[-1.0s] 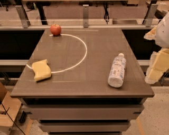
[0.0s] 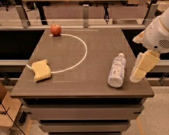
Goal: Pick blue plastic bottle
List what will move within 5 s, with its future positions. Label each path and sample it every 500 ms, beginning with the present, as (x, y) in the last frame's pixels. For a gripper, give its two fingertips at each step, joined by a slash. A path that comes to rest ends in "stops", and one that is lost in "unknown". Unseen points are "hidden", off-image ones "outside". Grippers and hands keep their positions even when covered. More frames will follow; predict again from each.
clear plastic bottle with blue label: (118, 71) (118, 71) (118, 71) (118, 71) (118, 71) (118, 71) (118, 71) (120, 70) (122, 69) (122, 67) (119, 59)
robot gripper: (134, 80)/(133, 40) (123, 83)/(119, 45) (121, 85)/(116, 47) (122, 85)/(116, 46) (121, 85)/(114, 45) (123, 87)/(113, 49) (126, 91)/(112, 55) (125, 89)/(113, 59) (123, 85)/(114, 65) (120, 82)/(114, 66) (116, 74)/(111, 56)

